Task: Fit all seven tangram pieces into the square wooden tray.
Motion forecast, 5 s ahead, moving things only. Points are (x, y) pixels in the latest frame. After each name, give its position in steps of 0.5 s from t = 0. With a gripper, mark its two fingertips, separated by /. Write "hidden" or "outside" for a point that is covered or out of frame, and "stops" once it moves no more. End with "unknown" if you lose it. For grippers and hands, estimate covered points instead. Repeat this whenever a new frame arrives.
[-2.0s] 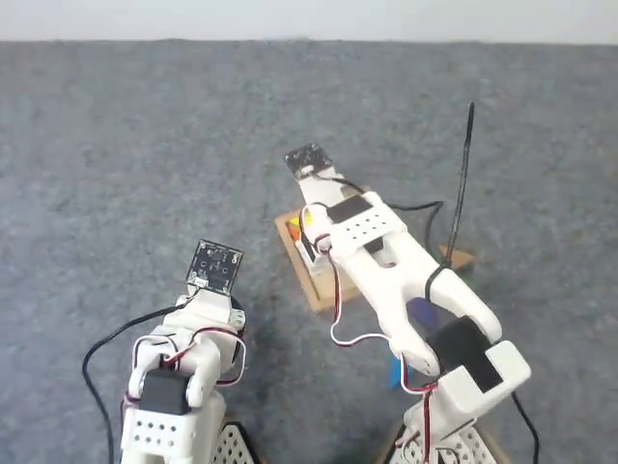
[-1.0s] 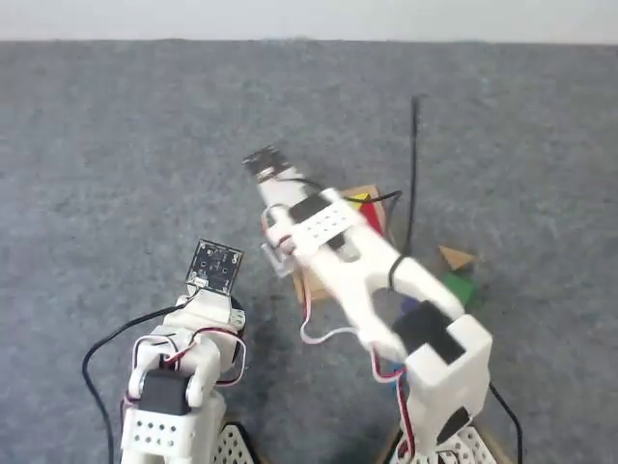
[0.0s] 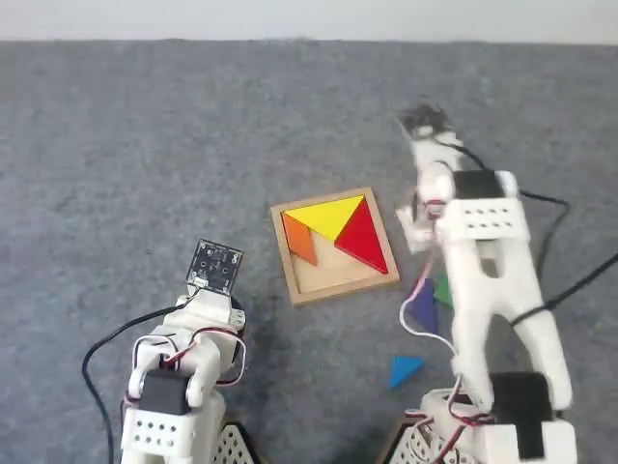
small tan triangle: hidden hidden hidden hidden hidden hidden hidden hidden (435, 239) (425, 241) (419, 242)
green square: (455, 290) (455, 290) (455, 287) (449, 283) (440, 279) (431, 275) stops
right gripper: (425, 244)/(447, 238) (446, 288)/(468, 276) (443, 274)/(466, 260) (438, 261)/(461, 252) (431, 249)/(456, 251) (425, 238)/(451, 249) (427, 235)/(449, 248) (429, 233)/(448, 246) (427, 228)/(448, 240) (424, 220)/(447, 224) (415, 231)/(438, 230)

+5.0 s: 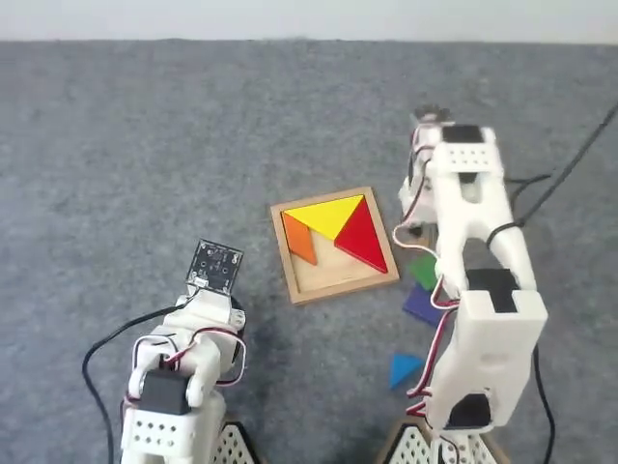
green square: (429, 272) (432, 276) (431, 274) (426, 271) (420, 269) (420, 270) (420, 270) (420, 268) stops
right gripper: (415, 231)/(438, 230) (404, 246)/(429, 246) (402, 234)/(425, 245) (406, 231)/(426, 245) (402, 233)/(425, 245) (407, 238)/(431, 235) (387, 235)/(411, 228) (405, 236)/(426, 223) (414, 246)/(429, 227) (411, 249)/(425, 229) (411, 248)/(423, 229)

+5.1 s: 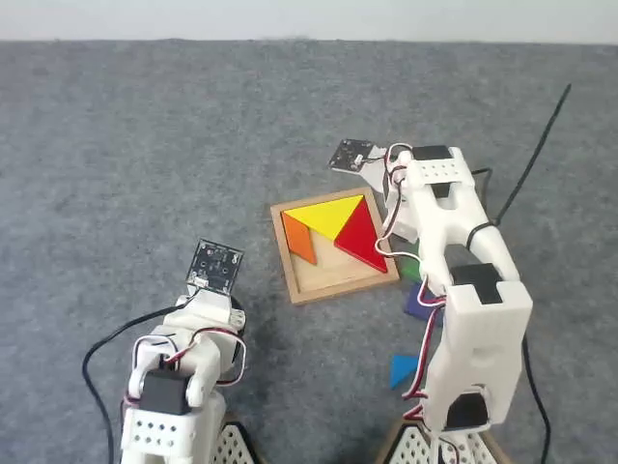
right gripper: (410, 247)/(423, 229) (402, 243)/(422, 234) (403, 242)/(421, 234) (400, 242)/(417, 232) (399, 241)/(416, 231) (399, 235)/(417, 228) (393, 226)/(410, 219) (314, 245)/(331, 237) (306, 253)/(323, 244) (309, 252)/(326, 243) (313, 252)/(330, 244)

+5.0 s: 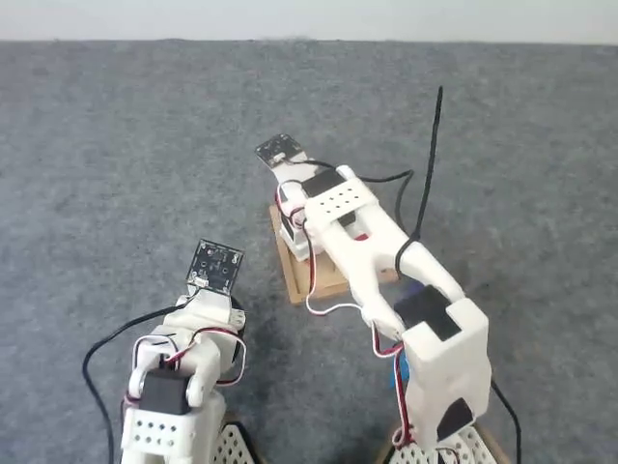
large red triangle: (361, 239) (361, 239) hidden hidden (358, 223) hidden hidden (358, 223) stops
small tan triangle: hidden (325, 254) hidden hidden hidden (323, 244) hidden (318, 236) stops
purple triangle: (424, 307) (424, 307) (424, 307) (424, 307) (424, 307) (424, 307) (424, 307) (424, 307) (424, 307) (429, 305) (436, 303)
right gripper: (313, 252)/(330, 244) (313, 240)/(333, 230) (338, 277)/(351, 270) (326, 266)/(338, 259) (332, 250)/(343, 244) (338, 250)/(350, 245) (335, 252)/(347, 246) (345, 243)/(358, 236) (384, 263)/(400, 253) (412, 281)/(429, 265) (416, 280)/(434, 260)

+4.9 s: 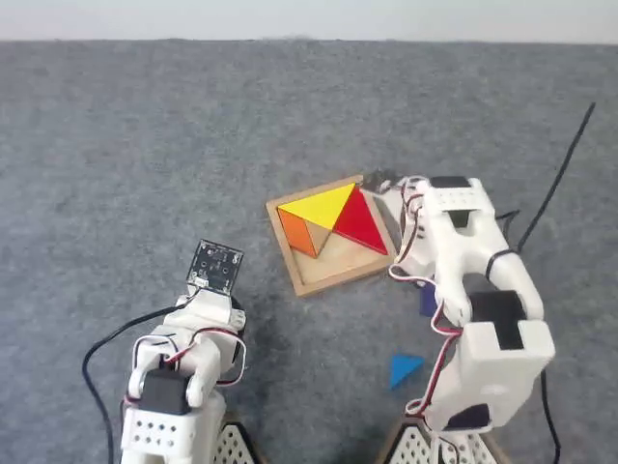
green square: hidden hidden (420, 263) (421, 263) (423, 262) (422, 248) (360, 256) (334, 248) stops
right gripper: (418, 282)/(436, 262) (407, 271)/(426, 251) (395, 259)/(416, 239) (401, 263)/(422, 243) (411, 270)/(433, 250) (411, 255)/(433, 239) (351, 263)/(370, 245) (325, 258)/(342, 237) (324, 258)/(343, 235) (356, 247)/(377, 225) (406, 271)/(429, 251)

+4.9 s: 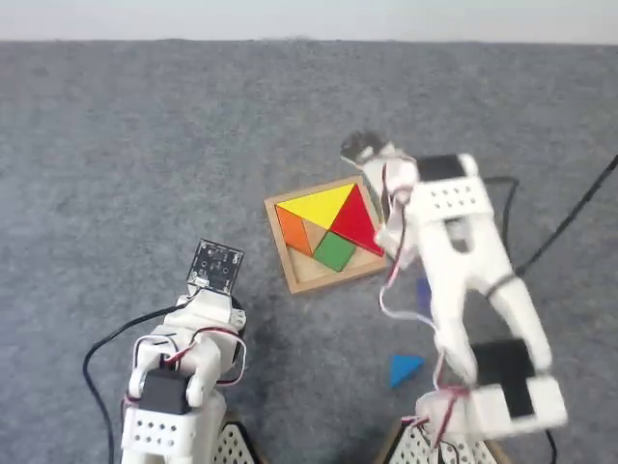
purple triangle: (436, 304) hidden hidden hidden hidden hidden hidden hidden (456, 306) (408, 270) (370, 241)
right gripper: (404, 264)/(427, 244) (414, 302)/(439, 282) (427, 313)/(455, 297) (438, 305)/(469, 300) (440, 307)/(469, 302) (437, 315)/(463, 301) (434, 324)/(457, 301) (434, 321)/(457, 299) (444, 312)/(464, 295) (396, 276)/(416, 259) (348, 246)/(367, 229)

